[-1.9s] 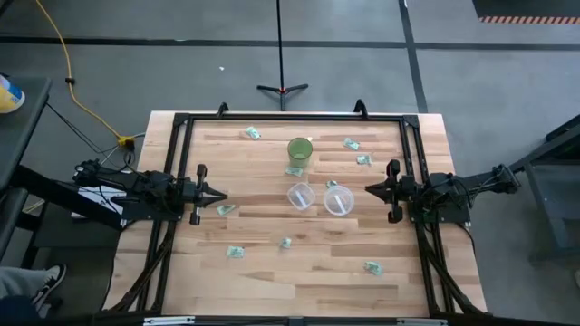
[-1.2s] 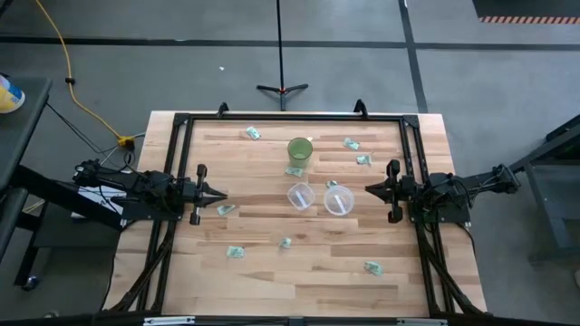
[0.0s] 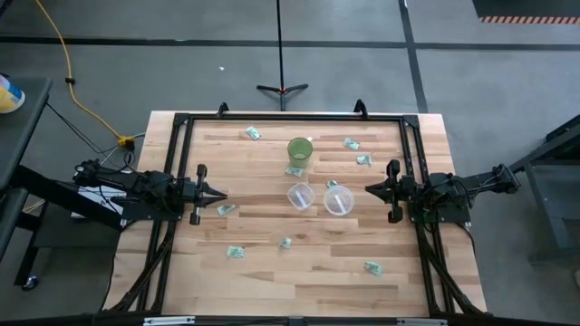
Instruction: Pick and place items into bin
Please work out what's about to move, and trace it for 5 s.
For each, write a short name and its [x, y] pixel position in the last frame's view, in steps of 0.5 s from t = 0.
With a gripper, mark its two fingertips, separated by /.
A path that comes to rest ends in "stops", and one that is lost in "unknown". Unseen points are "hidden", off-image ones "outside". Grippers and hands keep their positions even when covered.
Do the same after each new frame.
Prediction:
robot's right gripper: [366, 189]/[366, 189] [366, 189]/[366, 189] [366, 189]/[366, 189] [367, 187]/[367, 186] [372, 190]/[371, 182] [366, 214]/[361, 197] [358, 233]/[354, 217] [365, 259]/[363, 246] [368, 274]/[368, 261] [369, 275]/[371, 263] [370, 271]/[371, 264]

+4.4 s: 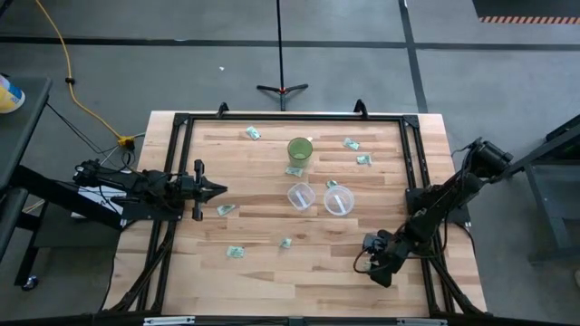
green wrapped candy: [372, 268] [372, 268] hidden hidden [338, 204] stops
robot's right gripper: [369, 275]/[371, 263] [370, 272]/[371, 264] [370, 268]/[371, 268] [338, 226]/[338, 226] [333, 197]/[333, 197] [332, 185]/[337, 177] [338, 151]/[346, 145] [342, 145]/[352, 139] [356, 160]/[367, 157] stops

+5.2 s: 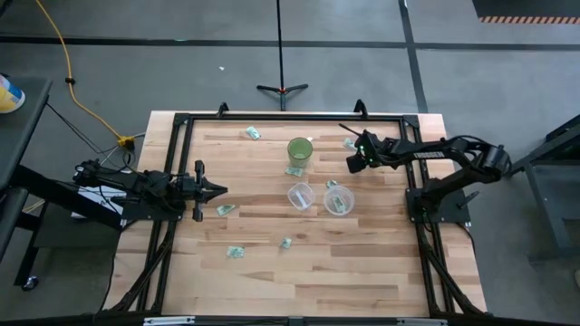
robot's right gripper: [357, 161]/[367, 158] [360, 160]/[364, 158] [347, 160]/[347, 160] [338, 181]/[338, 181] [340, 196]/[341, 192] [340, 163]/[347, 154] [341, 147]/[350, 137] [345, 148]/[354, 140] [345, 150]/[352, 142] [347, 150]/[353, 145] [350, 151]/[351, 150]

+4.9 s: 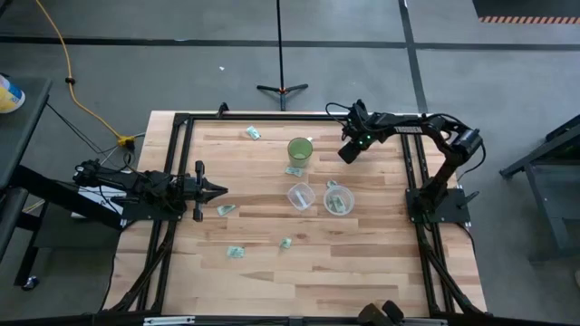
green wrapped candy: hidden hidden [323, 163] [329, 177] [335, 190] [341, 204] stops
robot's right gripper: [349, 151]/[351, 148] [342, 160]/[342, 160] [324, 165]/[324, 165] [337, 193]/[337, 192] [339, 194]/[339, 188] [328, 170]/[331, 162] [329, 179]/[330, 170] [330, 182]/[331, 175] [334, 183]/[335, 176] [342, 180]/[342, 180] [336, 168]/[336, 168]

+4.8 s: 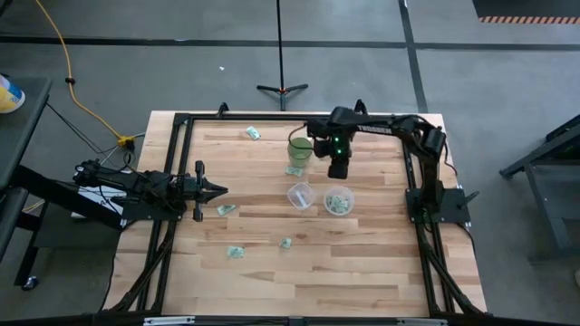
robot's left gripper: [228, 188]/[228, 191] [228, 188]/[228, 191] [228, 188]/[228, 191] [228, 188]/[228, 191] [228, 188]/[228, 191] [228, 188]/[228, 191] [226, 179]/[226, 188] [242, 201]/[237, 217] [269, 228]/[264, 241] [282, 235]/[278, 248] [284, 236]/[282, 248]
robot's right gripper: [343, 168]/[343, 168] [334, 185]/[334, 185] [345, 198]/[345, 198] [336, 199]/[336, 193] [331, 190]/[330, 184] [355, 184]/[355, 178] [357, 185]/[357, 179] [357, 181]/[357, 175] [356, 183]/[357, 177] stops

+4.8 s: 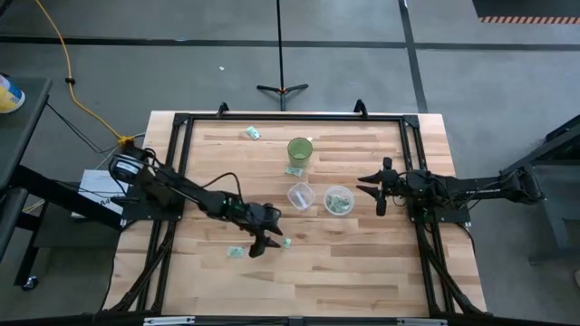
green wrapped candy: [285, 243] [285, 243] [285, 243] [286, 243] [286, 244] [285, 246] hidden hidden hidden [300, 197] [300, 197]
robot's left gripper: [283, 235]/[281, 248] [283, 236]/[282, 248] [283, 236]/[283, 247] [284, 236]/[284, 247] [286, 237]/[286, 247] [291, 242]/[291, 243] [303, 218]/[302, 218] [303, 190]/[303, 191] [298, 185]/[295, 195] [238, 202]/[238, 211] [228, 199]/[228, 207]

